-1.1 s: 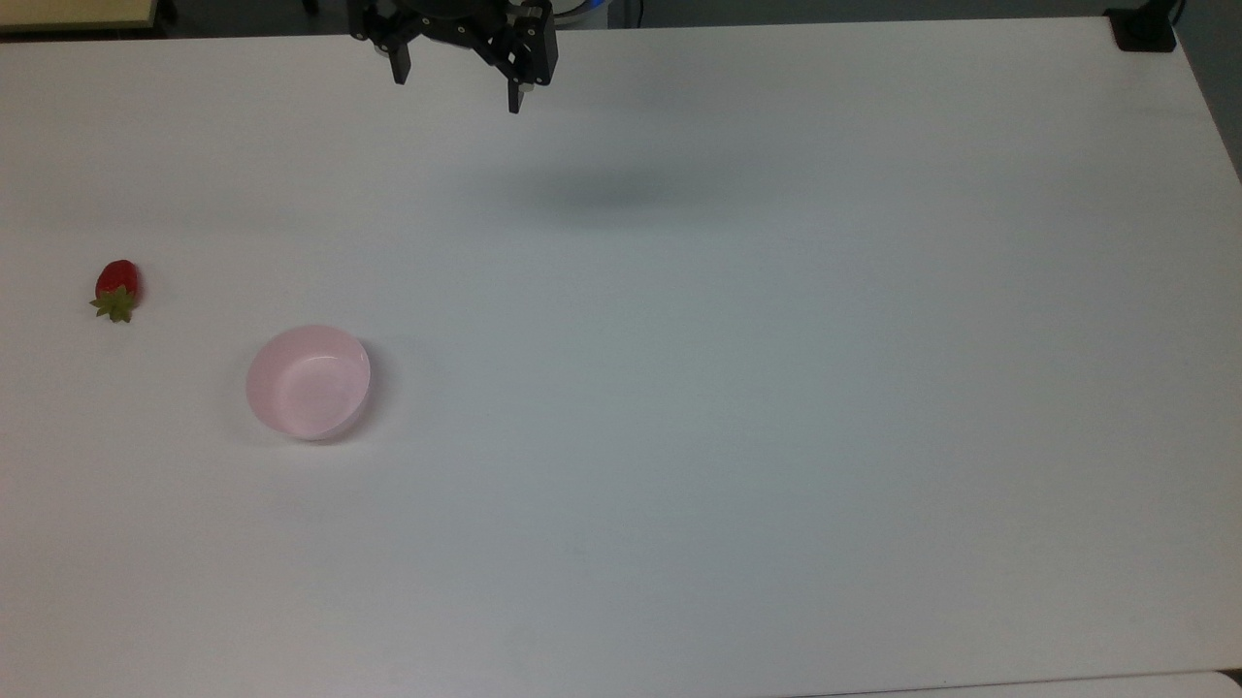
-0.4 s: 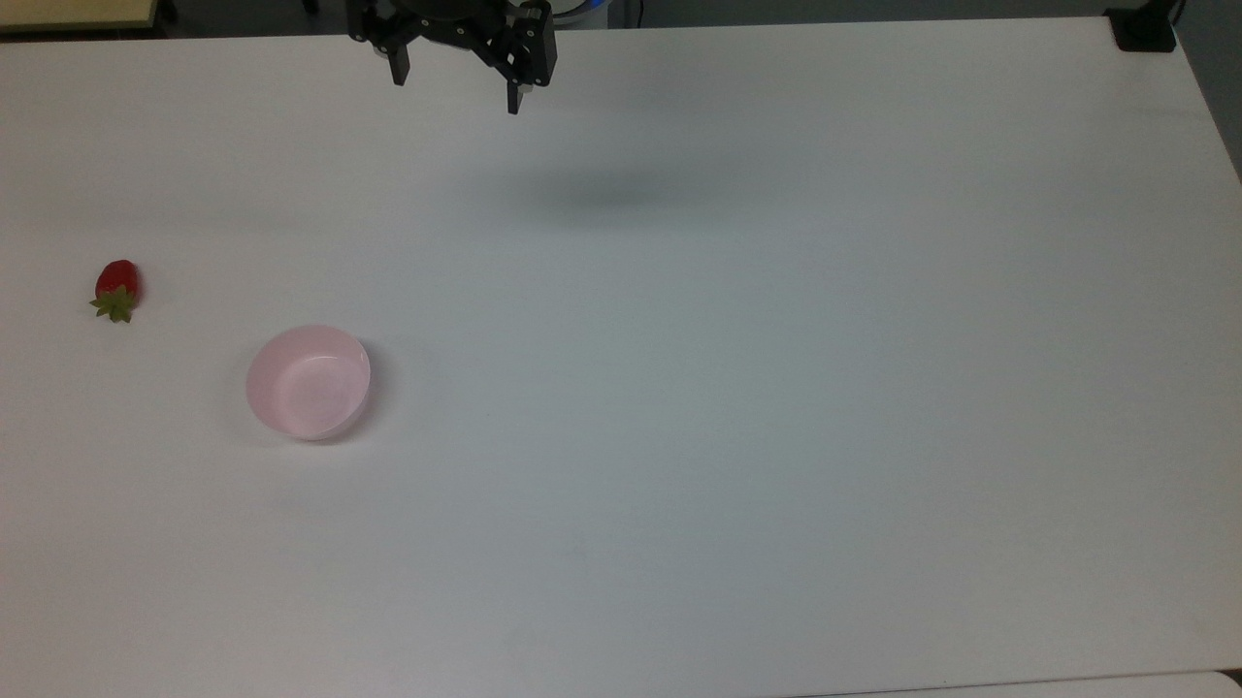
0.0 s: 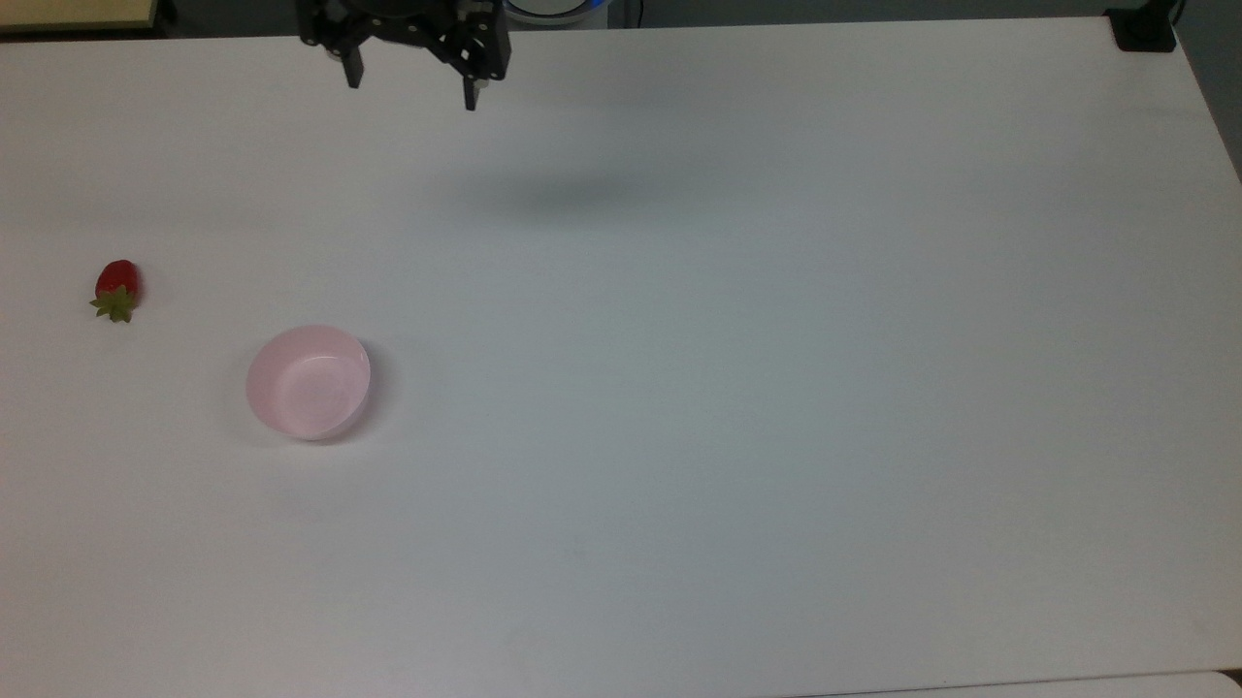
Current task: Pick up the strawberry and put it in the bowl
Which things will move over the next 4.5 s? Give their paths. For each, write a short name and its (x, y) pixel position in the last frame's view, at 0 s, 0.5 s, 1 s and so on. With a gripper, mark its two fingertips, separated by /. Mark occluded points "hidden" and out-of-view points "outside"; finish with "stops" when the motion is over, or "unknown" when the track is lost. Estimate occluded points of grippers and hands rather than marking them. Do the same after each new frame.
red strawberry: (118, 289) (118, 289) (118, 289) (119, 289) (127, 294) (155, 324) (268, 363) (305, 379) stops
gripper: (361, 81)/(467, 100) (203, 149)/(305, 167) (116, 246)/(208, 245) (95, 301)/(172, 304) (110, 310)/(151, 312) (139, 339)/(181, 347) (273, 385)/(315, 392) (262, 379)/(332, 390) (339, 293)/(438, 300) (452, 130)/(556, 147)

